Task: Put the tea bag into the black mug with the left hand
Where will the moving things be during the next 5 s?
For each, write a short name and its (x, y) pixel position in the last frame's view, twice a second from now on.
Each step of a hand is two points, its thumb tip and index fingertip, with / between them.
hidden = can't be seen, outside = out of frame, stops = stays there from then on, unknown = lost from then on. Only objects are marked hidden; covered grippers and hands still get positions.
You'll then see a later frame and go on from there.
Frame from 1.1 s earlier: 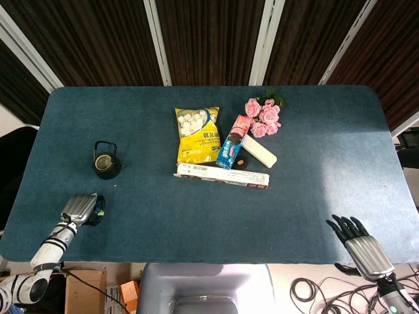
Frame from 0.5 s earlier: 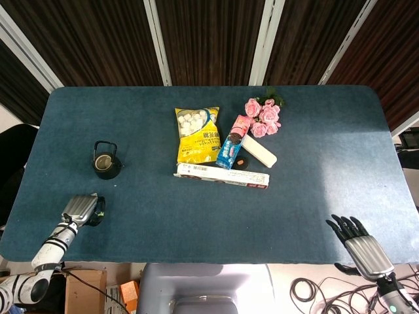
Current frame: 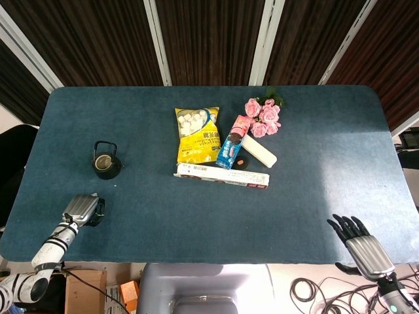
white tea bag with green tag: (92, 199) (90, 197) (112, 178) (109, 162) (99, 161) stops
left robot hand: (102, 215)/(102, 212) (100, 200)/(100, 198) (93, 165)/(91, 162) (86, 143)/(84, 140) (82, 139)/(80, 137) (88, 151)/(86, 148) (95, 170)/(96, 163) (99, 183)/(103, 161) (100, 186)/(104, 158) (97, 188)/(100, 162) (97, 188)/(100, 163)
right robot hand: (335, 264)/(327, 220) (335, 264)/(326, 220) (336, 263)/(328, 219) (339, 261)/(332, 217) (340, 259)/(334, 215) stops

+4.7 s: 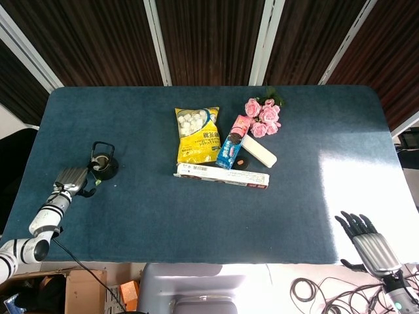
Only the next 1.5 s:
left robot hand: (95, 189)/(99, 164) (98, 187)/(102, 163) (96, 182)/(97, 155) (75, 226)/(70, 186)

